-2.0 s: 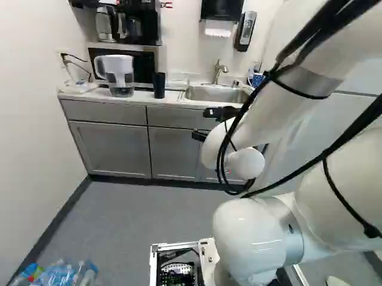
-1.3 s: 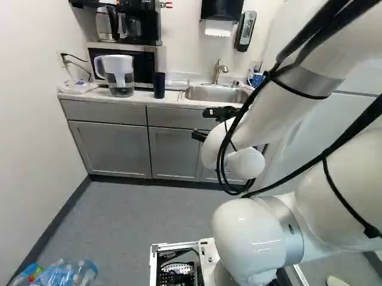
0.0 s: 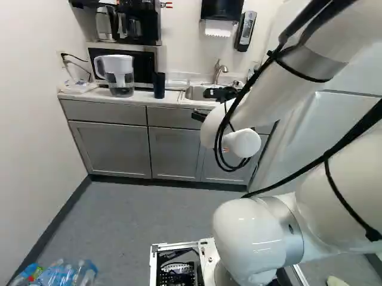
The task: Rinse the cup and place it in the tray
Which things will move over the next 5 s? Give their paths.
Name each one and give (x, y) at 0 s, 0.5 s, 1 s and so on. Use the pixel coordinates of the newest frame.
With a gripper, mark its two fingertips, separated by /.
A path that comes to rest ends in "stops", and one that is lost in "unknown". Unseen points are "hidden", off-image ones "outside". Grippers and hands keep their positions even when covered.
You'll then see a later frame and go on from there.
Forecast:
black robot gripper: (195, 113)/(226, 116) (194, 107)/(225, 109) (194, 101)/(225, 103) (193, 94)/(225, 96) (193, 89)/(225, 91) (193, 84)/(224, 86) (193, 79)/(224, 81) (193, 72)/(224, 74) (193, 67)/(224, 69) stops

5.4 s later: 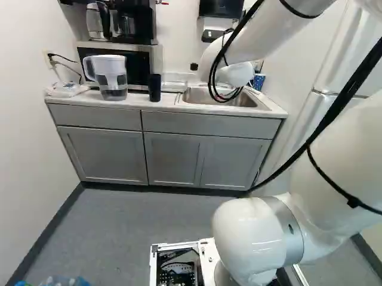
dark blue cup: (155, 88) (148, 90) (141, 92) (136, 94) (138, 94) (141, 95) stops

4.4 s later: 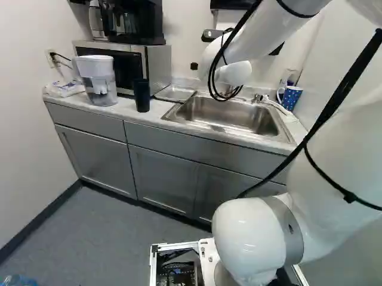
black robot gripper: (193, 67)/(224, 69) (195, 67)/(224, 69) (197, 67)/(225, 69) (199, 67)/(225, 69) (201, 63)/(227, 65) (204, 62)/(230, 64) (207, 65)/(233, 66) (209, 66)/(235, 68) (209, 65)/(235, 67) stops

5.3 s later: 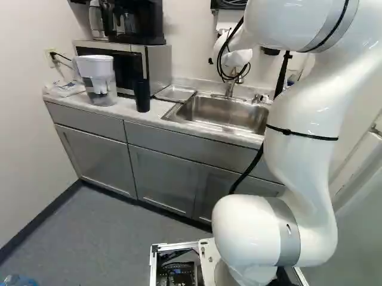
black robot gripper: (210, 62)/(235, 64) (210, 62)/(235, 64) (210, 62)/(235, 64) (209, 59)/(234, 61) (213, 56)/(241, 58) (221, 56)/(252, 58) (227, 61)/(262, 64) (232, 71)/(269, 74) (234, 83)/(272, 86) (229, 84)/(268, 86) (222, 82)/(262, 84)

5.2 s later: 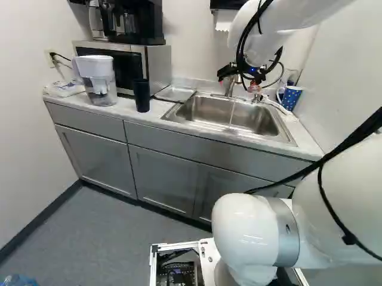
black robot gripper: (220, 81)/(260, 83) (209, 77)/(249, 79) (198, 74)/(237, 75) (188, 71)/(226, 72) (178, 68)/(215, 68) (167, 65)/(204, 65) (157, 64)/(192, 63) (146, 64)/(181, 62) (135, 66)/(169, 63) (128, 74)/(162, 71) (125, 81)/(159, 77)

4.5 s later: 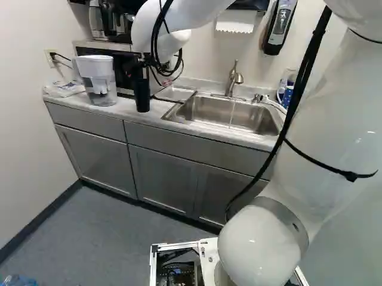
black robot gripper: (128, 74)/(162, 71) (125, 81)/(159, 77) (124, 86)/(157, 82) (124, 89)/(157, 86) (124, 93)/(157, 89) (125, 96)/(157, 93) (126, 97)/(157, 94) (128, 97)/(156, 94) (130, 96)/(154, 93) (133, 94)/(152, 92) (137, 92)/(155, 90)

